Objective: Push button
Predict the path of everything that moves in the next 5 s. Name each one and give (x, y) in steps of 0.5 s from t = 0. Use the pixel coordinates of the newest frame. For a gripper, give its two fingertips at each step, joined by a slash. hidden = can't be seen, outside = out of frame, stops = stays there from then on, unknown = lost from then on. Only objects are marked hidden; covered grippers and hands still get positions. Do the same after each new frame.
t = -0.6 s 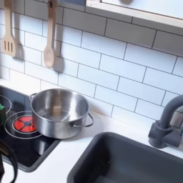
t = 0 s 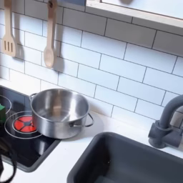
black robot gripper: outside outside outside outside (3, 81)/(7, 81) (3, 65)/(8, 65) (4, 46)/(9, 46) (5, 29)/(9, 29) (5, 13)/(9, 13) (5, 1)/(9, 2) outside

